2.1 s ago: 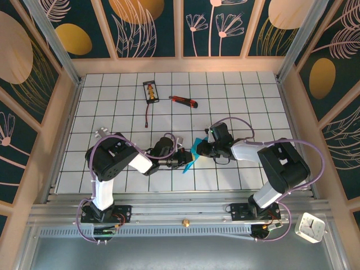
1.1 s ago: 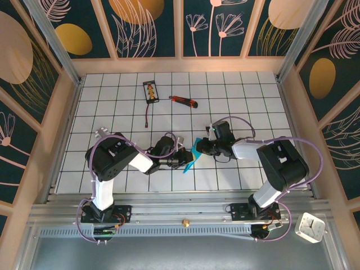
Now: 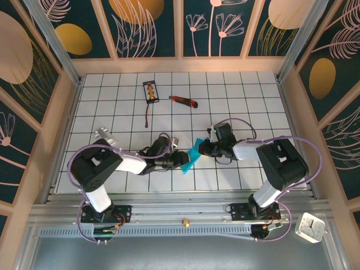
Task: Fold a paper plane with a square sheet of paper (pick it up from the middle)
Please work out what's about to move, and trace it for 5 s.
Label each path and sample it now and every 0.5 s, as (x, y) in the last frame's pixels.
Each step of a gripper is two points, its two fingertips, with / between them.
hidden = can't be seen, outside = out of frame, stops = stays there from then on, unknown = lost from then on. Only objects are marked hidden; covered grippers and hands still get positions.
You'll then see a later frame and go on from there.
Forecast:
robot's left gripper: (186, 161)/(189, 160) (182, 159)/(186, 158) (172, 160)/(179, 158) (180, 163)/(183, 162) (185, 163)/(189, 162) (189, 160)/(194, 162) (190, 162)/(196, 167) (193, 160)/(198, 164) (195, 159)/(198, 162) (195, 160)/(197, 161) (194, 162)/(194, 162)
robot's right gripper: (199, 150)/(200, 150) (199, 150)/(200, 150) (198, 147)/(200, 148) (199, 154)/(205, 156) (199, 159)/(204, 161) (200, 157)/(201, 157) (199, 158)/(200, 158) (199, 155)/(199, 156) (198, 156)/(199, 156) (198, 156)/(199, 157) (203, 148)/(206, 151)

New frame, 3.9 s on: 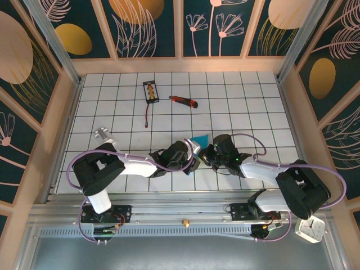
robot's left gripper: (195, 159)/(199, 162) (195, 160)/(197, 161) (193, 162)/(193, 163) (196, 159)/(196, 159) (195, 162)/(195, 162) (194, 163)/(194, 163) (194, 163)/(194, 163) (193, 162)/(194, 162) (185, 161)/(192, 162) (188, 161)/(193, 163) (191, 163)/(194, 165)
robot's right gripper: (198, 156)/(199, 156) (198, 156)/(199, 157) (202, 151)/(205, 154) (203, 141)/(207, 143) (201, 146)/(205, 147) (200, 147)/(203, 148) (201, 149)/(204, 150) stops

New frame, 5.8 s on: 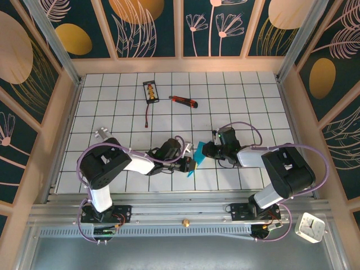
robot's right gripper: (203, 151)/(205, 151) (203, 151)/(205, 151) (205, 151)/(207, 151) (197, 156)/(199, 157) stops

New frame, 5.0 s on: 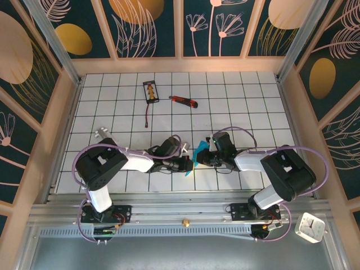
robot's left gripper: (193, 168)/(193, 168) (191, 167)/(192, 167) (191, 167)/(191, 167) (191, 167)/(191, 167) (190, 168)/(190, 168) (190, 168)/(190, 168) (190, 168)/(190, 168) (190, 168)/(190, 168) (189, 168)/(189, 168) (184, 172)/(184, 172) (176, 175)/(177, 175)
robot's right gripper: (197, 159)/(198, 159) (197, 159)/(198, 159) (197, 157)/(199, 157) (192, 161)/(194, 162) (195, 161)/(196, 161) (203, 155)/(204, 156) (216, 147)/(217, 148) (204, 147)/(205, 147) (203, 155)/(204, 155) (202, 154)/(203, 155) (203, 150)/(205, 151)

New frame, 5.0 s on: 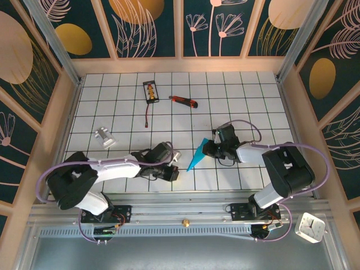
blue paper plane: (199, 153) (198, 154) (197, 153) (196, 151) (190, 145) (195, 154) (199, 154) (199, 154) (198, 153) (195, 153) (194, 153)
robot's left gripper: (177, 176)/(177, 176) (175, 155)/(180, 154) (174, 154)/(179, 154) (175, 154)/(180, 154) (165, 152)/(170, 149) (174, 155)/(179, 152) (184, 155)/(189, 153) (190, 152)/(194, 150) (191, 151)/(191, 151) (183, 153)/(184, 153) (181, 154)/(185, 153)
robot's right gripper: (203, 150)/(205, 151) (200, 149)/(213, 153) (199, 151)/(212, 155) (209, 149)/(211, 150) (195, 140)/(195, 140) (203, 152)/(203, 152) (204, 152)/(204, 152) (204, 152)/(205, 152) (206, 152)/(206, 152) (206, 153)/(206, 153) (203, 150)/(204, 151)

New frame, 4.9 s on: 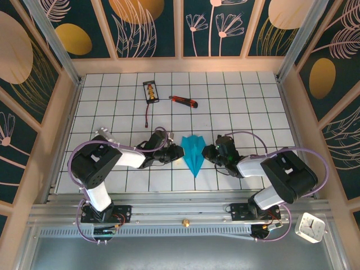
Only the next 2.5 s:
robot's left gripper: (182, 154)/(184, 153) (177, 149)/(184, 146) (126, 120)/(145, 116) (96, 126)/(115, 122) stops
robot's right gripper: (203, 151)/(204, 151) (203, 146)/(208, 149) (232, 117)/(249, 124) (249, 121)/(266, 127) stops

